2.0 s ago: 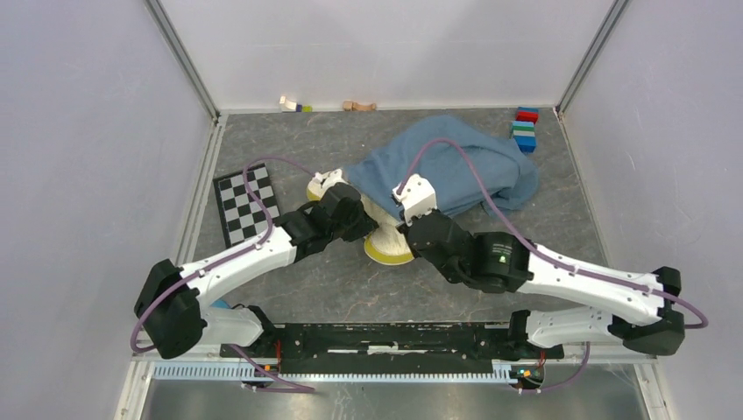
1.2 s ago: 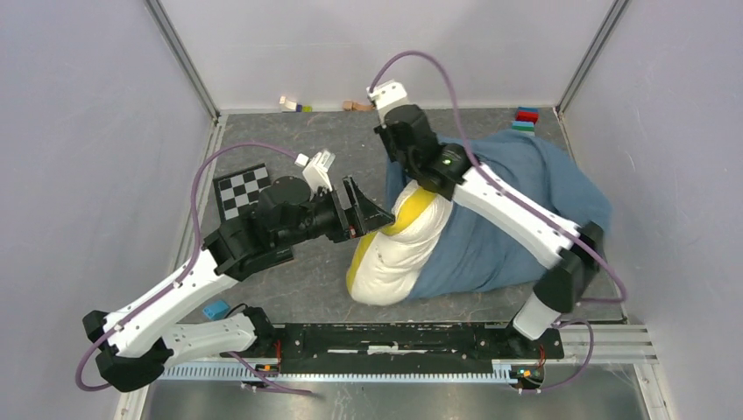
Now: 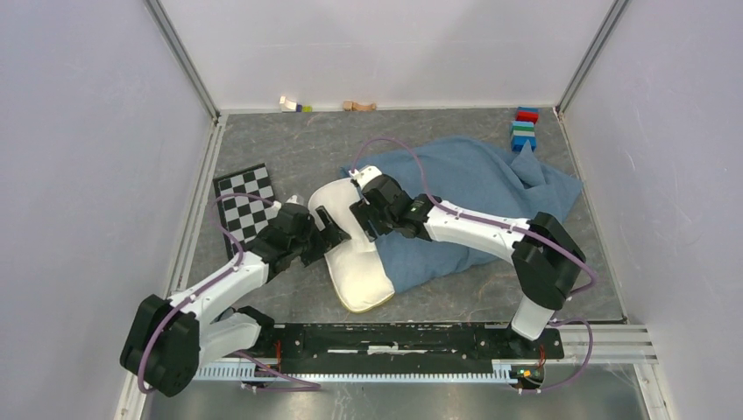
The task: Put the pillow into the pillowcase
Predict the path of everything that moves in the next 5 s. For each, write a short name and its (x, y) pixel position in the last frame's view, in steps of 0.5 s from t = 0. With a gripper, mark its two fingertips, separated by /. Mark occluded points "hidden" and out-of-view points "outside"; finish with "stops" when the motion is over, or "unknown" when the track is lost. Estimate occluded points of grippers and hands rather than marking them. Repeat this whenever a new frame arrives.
white and yellow pillow: (416, 230) (417, 229) (419, 222) (421, 218) (421, 218) (427, 229) (432, 250) (432, 251) (432, 246) (432, 233) (433, 232)
blue pillowcase: (459, 211) (461, 211) (465, 209) (463, 207) (461, 209) (464, 229) (462, 254) (465, 255) (467, 252) (467, 244) (467, 244)
robot's left gripper: (326, 252)/(348, 237) (341, 242)/(341, 242) (355, 220)/(355, 220) (351, 224)/(351, 224) (350, 225)/(350, 225) (359, 228)/(359, 228) (340, 239)/(360, 225) (292, 238)/(314, 216) (297, 240)/(318, 221) (328, 234)/(345, 216) (341, 253)/(359, 236)
robot's right gripper: (368, 227)/(389, 213) (376, 213)/(376, 213) (348, 207)/(348, 207) (376, 250)/(390, 239) (391, 281)/(403, 271) (343, 286)/(343, 286) (360, 253)/(385, 234) (342, 247)/(371, 228) (366, 236)/(366, 236) (378, 204)/(378, 204) (383, 203)/(383, 203)

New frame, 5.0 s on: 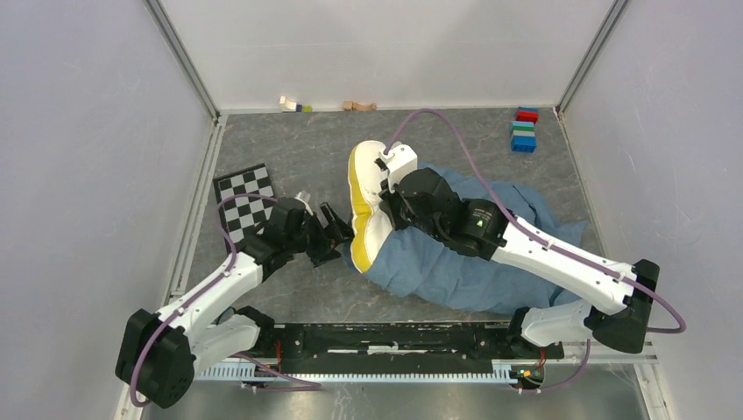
white and yellow pillow: (433, 232) (432, 237) (431, 244) (432, 244) (432, 243) (429, 239) (388, 147) (368, 137) (435, 140) (432, 149) (430, 144)
blue pillowcase: (467, 244) (470, 247) (470, 251) (470, 252) (470, 251) (470, 247) (399, 167) (355, 160) (432, 157) (430, 161) (429, 149)
robot's left gripper: (341, 253)/(359, 236) (369, 244)/(371, 242) (376, 236)/(376, 236) (374, 237)/(374, 237) (373, 234)/(373, 234) (367, 228)/(367, 228) (374, 69)/(374, 69) (352, 7)/(352, 7) (354, 15)/(354, 15) (423, 73)/(423, 73) (418, 79)/(418, 79)
robot's right gripper: (383, 203)/(383, 203) (380, 212)/(384, 209) (375, 230)/(400, 215) (391, 232)/(398, 229) (400, 226)/(400, 226) (411, 210)/(411, 210) (438, 68)/(438, 68) (418, 67)/(418, 67) (458, 44)/(458, 44) (492, 18)/(492, 18) outside

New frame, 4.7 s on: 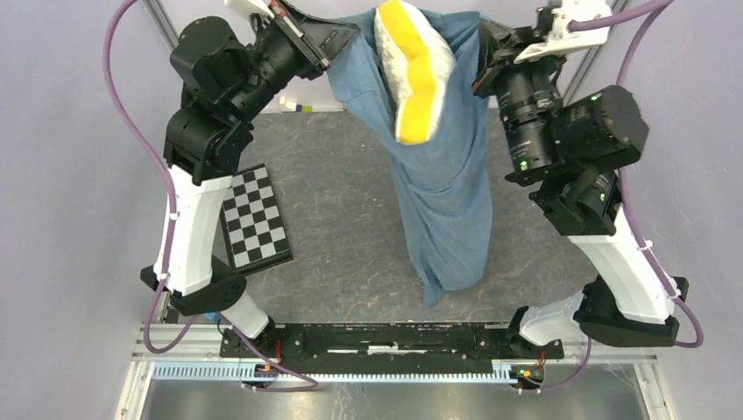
white and yellow pillow: (432, 137) (428, 150) (415, 162) (422, 168) (437, 175) (435, 196) (414, 230) (418, 238) stops
blue pillowcase: (432, 149) (426, 149) (411, 146) (421, 155) (449, 175) (452, 201) (423, 231) stops
robot's left gripper: (364, 28)/(364, 28) (357, 42)/(357, 42) (407, 99)/(407, 99) (454, 103)/(454, 103) (510, 113)/(510, 113) (350, 213)/(350, 213) (299, 229)/(325, 219) (310, 224)/(334, 215) (321, 197)/(344, 189) (339, 176)/(340, 176) (325, 170)/(345, 165)
robot's right gripper: (487, 15)/(487, 15) outside outside outside (600, 4)/(600, 4) (370, 79)/(370, 79) (336, 139)/(354, 129) (447, 204)/(476, 196) (487, 223)/(498, 223) (495, 210)/(495, 210) (498, 203)/(498, 203)

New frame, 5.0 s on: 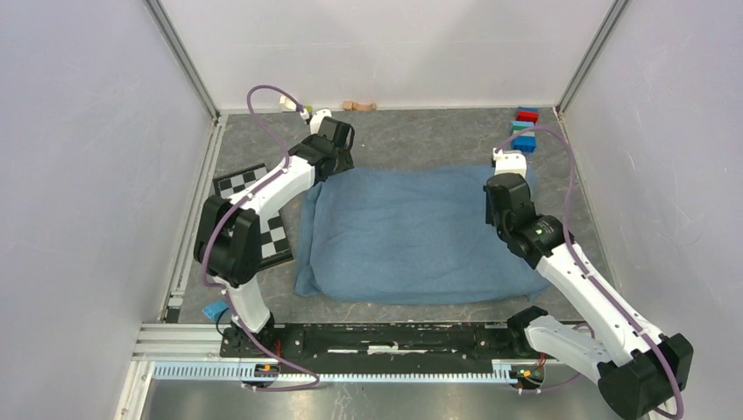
white and yellow pillow: (418, 236) (418, 234) (418, 233) (429, 216) (428, 213) (425, 213) (416, 217) (415, 222) (422, 229) (427, 233) (427, 233)
blue pillowcase: (420, 236) (420, 234) (420, 233) (436, 214) (433, 212) (430, 213) (419, 217) (415, 222) (423, 229) (428, 233) (428, 233)
robot's left gripper: (326, 169)/(345, 163) (325, 179)/(345, 172) (332, 166)/(332, 166) (330, 140)/(330, 140) (349, 119)/(349, 119) (328, 118)/(328, 118) (309, 160)/(340, 153) (317, 210)/(338, 203) (338, 225)/(363, 219) (315, 189)/(347, 183) (300, 184)/(334, 179)
robot's right gripper: (498, 204)/(498, 204) (496, 204)/(496, 204) (501, 203)/(501, 203) (542, 181)/(542, 181) (566, 160)/(566, 160) (541, 162)/(541, 162) (492, 192)/(528, 192) (480, 218)/(513, 220) (495, 223)/(529, 228) (474, 196)/(508, 195) (458, 193)/(491, 190)

